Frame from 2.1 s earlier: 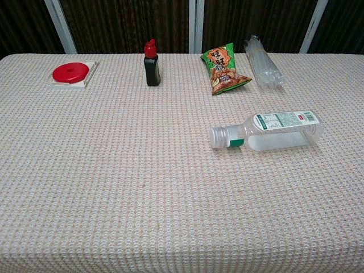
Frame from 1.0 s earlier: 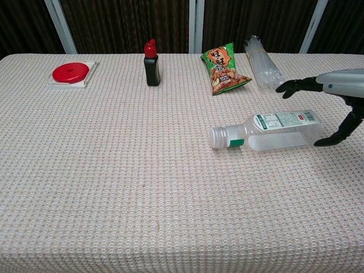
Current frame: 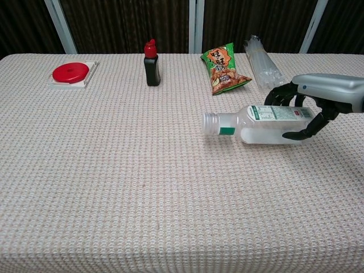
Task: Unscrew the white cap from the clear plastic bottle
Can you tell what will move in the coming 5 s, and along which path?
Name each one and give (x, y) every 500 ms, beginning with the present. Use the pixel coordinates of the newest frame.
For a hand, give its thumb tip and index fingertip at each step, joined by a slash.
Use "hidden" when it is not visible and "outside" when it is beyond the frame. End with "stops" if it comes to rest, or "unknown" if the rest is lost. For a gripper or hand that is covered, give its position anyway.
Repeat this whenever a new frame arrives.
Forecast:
clear plastic bottle: (262, 125) (211, 92) (168, 86) (157, 84) (149, 88) (143, 90) (146, 86) (140, 92) (142, 87) (143, 88) (143, 92)
white bottle cap: (208, 124) (153, 62) (104, 49) (92, 45) (83, 49) (78, 52) (79, 45) (73, 53) (75, 46) (76, 47) (73, 51)
left robot hand: outside outside (42, 58)/(46, 0) (66, 61)/(73, 0) (72, 58)/(78, 0) (72, 56)/(78, 0) (72, 60)/(79, 0) (74, 56)/(79, 0) (71, 58)/(78, 0) (71, 57)/(78, 0) (71, 54)/(78, 0)
right robot hand: (283, 135)/(265, 108) (236, 111)/(220, 82) (196, 109)/(178, 83) (187, 109)/(170, 82) (180, 113)/(163, 87) (176, 115)/(159, 89) (178, 111)/(160, 85) (175, 117)/(157, 91) stops

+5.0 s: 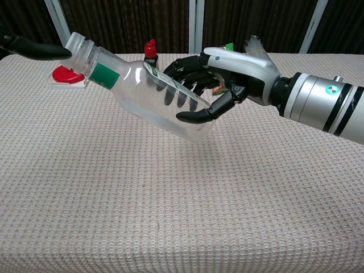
clear plastic bottle: (143, 92) (142, 91) (143, 90) (140, 95) (151, 86) (149, 85) (147, 83) (147, 83) (148, 82) (174, 88) (210, 97)
white bottle cap: (73, 51) (72, 49) (75, 48) (69, 55) (80, 42) (76, 39) (72, 34) (71, 35) (67, 28) (40, 41) (45, 97)
left robot hand: (71, 54)/(78, 0) (72, 56)/(78, 0) (71, 59)/(78, 0) (72, 56)/(78, 0) (59, 68)/(75, 0) (60, 63)/(85, 20) (65, 56)/(92, 25) (64, 53)/(91, 27) (62, 47)/(87, 19) (36, 56)/(54, 30) (35, 105)/(55, 82)
right robot hand: (177, 116)/(159, 90) (176, 116)/(158, 90) (177, 115)/(159, 89) (175, 119)/(156, 94) (182, 111)/(164, 86) (181, 111)/(162, 84) (179, 109)/(161, 83) (179, 108)/(161, 81) (181, 106)/(163, 80) (204, 107)/(185, 80) (236, 109)/(218, 84)

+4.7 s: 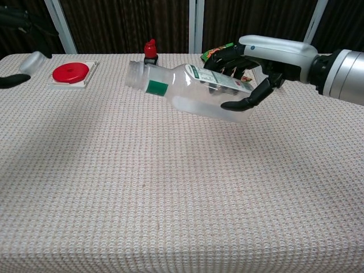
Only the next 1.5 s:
clear plastic bottle: (192, 91) (223, 100) (218, 113) (216, 116)
white bottle cap: (32, 63) (53, 119) (65, 137) (67, 139)
left robot hand: (30, 77)/(49, 57) (39, 123)/(58, 99) outside outside
right robot hand: (221, 106)/(202, 81) (245, 111)/(228, 87) (251, 106)/(227, 69) outside

